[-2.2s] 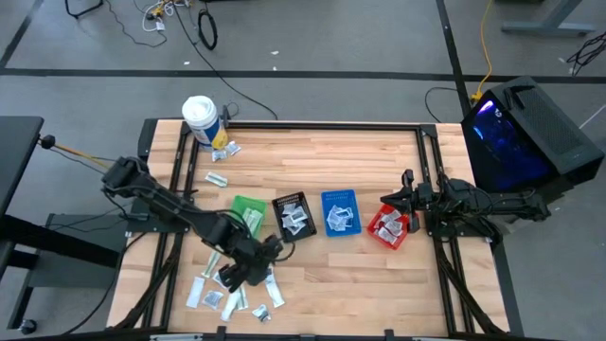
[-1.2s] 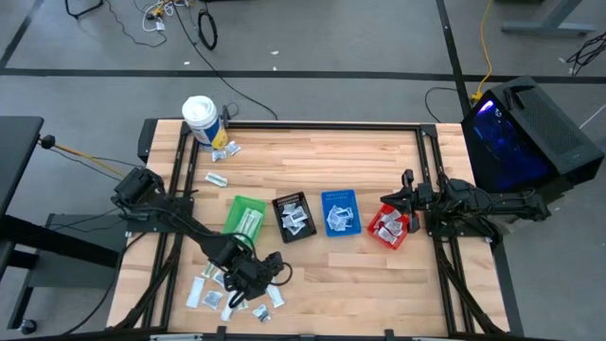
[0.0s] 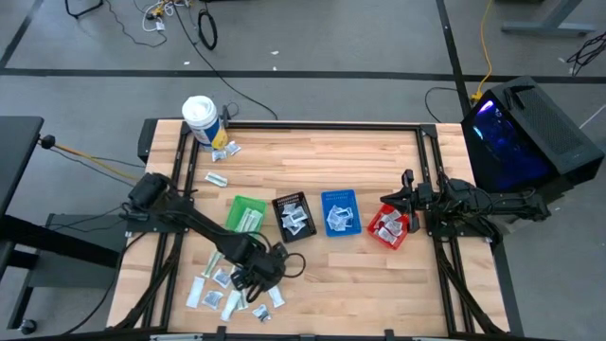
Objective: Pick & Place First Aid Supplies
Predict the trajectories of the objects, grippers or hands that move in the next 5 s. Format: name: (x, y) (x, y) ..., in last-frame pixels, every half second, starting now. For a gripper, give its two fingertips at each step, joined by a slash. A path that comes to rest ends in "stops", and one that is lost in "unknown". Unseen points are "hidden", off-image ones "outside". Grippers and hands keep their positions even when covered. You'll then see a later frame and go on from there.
robot's left gripper: (279, 266)/(260, 279) (275, 269)/(257, 281) (270, 272)/(259, 280) (269, 271)/(259, 278) (279, 262)/(269, 270) (291, 231)/(285, 241) (289, 215)/(289, 226) (292, 206)/(293, 217) (290, 208)/(291, 218) (289, 209)/(290, 226) (274, 227)/(271, 246)

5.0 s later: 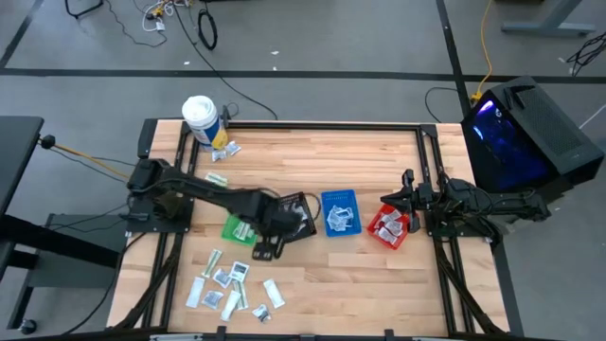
robot's left gripper: (274, 227)/(271, 246) (270, 266)/(256, 283) (271, 279)/(252, 294) (280, 286)/(259, 300) (280, 283)/(260, 296) (280, 281)/(262, 293) (281, 278)/(263, 291) (278, 280)/(263, 291) (274, 284)/(265, 290) stops

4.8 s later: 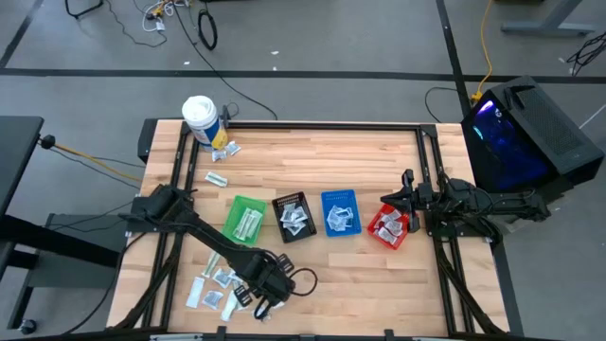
long white bandage packet: (274, 293) (276, 286) (292, 242) (294, 227) (294, 221) (285, 215) (265, 217) (249, 219) stops
robot's left gripper: (274, 283)/(266, 289) (277, 271)/(270, 278) (284, 235)/(282, 244) (285, 222)/(286, 232) (282, 222)/(285, 231) (272, 216)/(276, 224) (249, 220)/(254, 227) (229, 222)/(236, 227) (236, 219)/(244, 224) (236, 218)/(247, 230) (247, 231)/(248, 250)

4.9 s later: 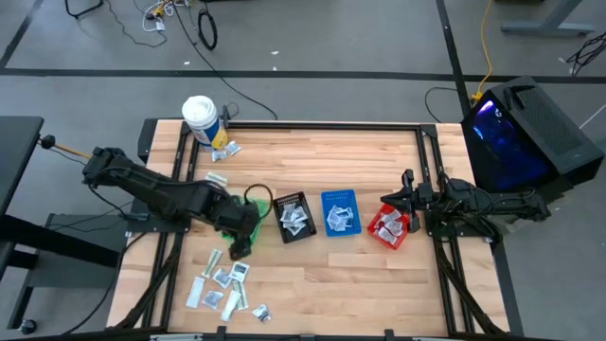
robot's left gripper: (247, 227)/(251, 244) (250, 257)/(239, 276) (253, 288)/(238, 304) (264, 305)/(248, 322) (265, 307)/(249, 323) (265, 310)/(250, 326) (269, 310)/(250, 330) (271, 307)/(252, 326) stops

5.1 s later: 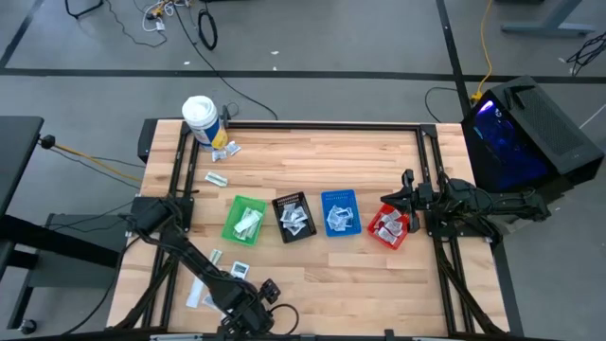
robot's left gripper: (270, 304)/(250, 322) (267, 307)/(251, 322) (263, 310)/(253, 319) (263, 309)/(253, 319) (267, 307)/(257, 317) (288, 274)/(282, 287) (297, 229)/(295, 241) (291, 202)/(291, 214) (291, 199)/(291, 210) (292, 201)/(293, 212) (292, 204)/(293, 215)

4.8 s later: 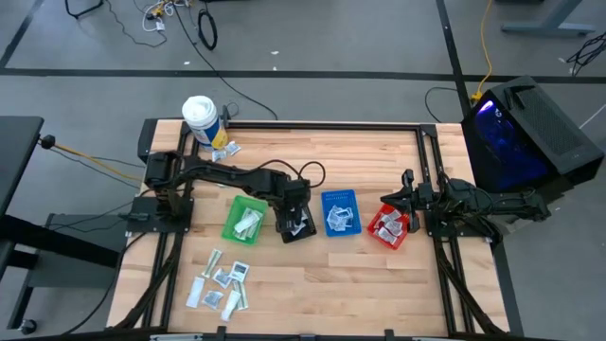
robot's left gripper: (292, 204)/(292, 215) (291, 204)/(293, 218) (286, 203)/(285, 222) (281, 212)/(272, 231) (269, 248)/(249, 258) (247, 288)/(224, 291) (231, 310)/(208, 308) (227, 334)/(208, 326) (230, 326)/(211, 317) (240, 316)/(221, 309) (237, 315)/(220, 309)

